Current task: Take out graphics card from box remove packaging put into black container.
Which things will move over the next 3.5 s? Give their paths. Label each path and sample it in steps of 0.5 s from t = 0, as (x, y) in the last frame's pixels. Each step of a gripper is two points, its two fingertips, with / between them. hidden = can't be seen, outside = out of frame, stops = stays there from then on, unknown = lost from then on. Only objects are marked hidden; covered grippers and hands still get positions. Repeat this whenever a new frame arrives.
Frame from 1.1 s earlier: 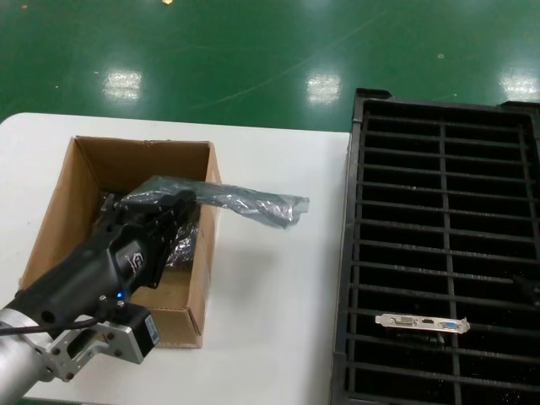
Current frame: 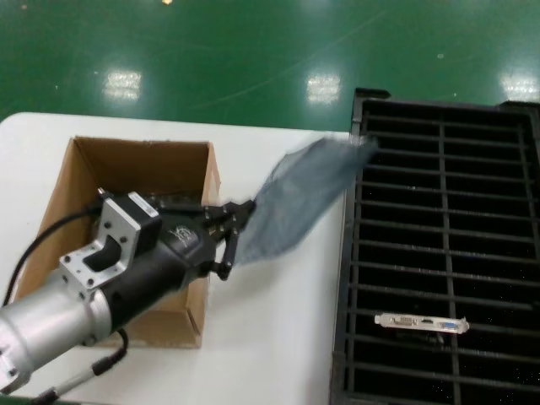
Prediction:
gray anti-static bag: (295, 199) (281, 239) (279, 282) (279, 291) stops
robot's left gripper: (245, 206)/(249, 209) (240, 252)/(245, 253) (218, 191)/(235, 195) outside/(22, 78) outside/(70, 119) (4, 102)/(109, 153) (31, 146)/(133, 183) (51, 192)/(148, 215)
robot's right gripper: outside outside outside (538, 300)/outside (499, 288)/outside (465, 269)/(538, 224) (452, 254)/(532, 217) (455, 248)/outside

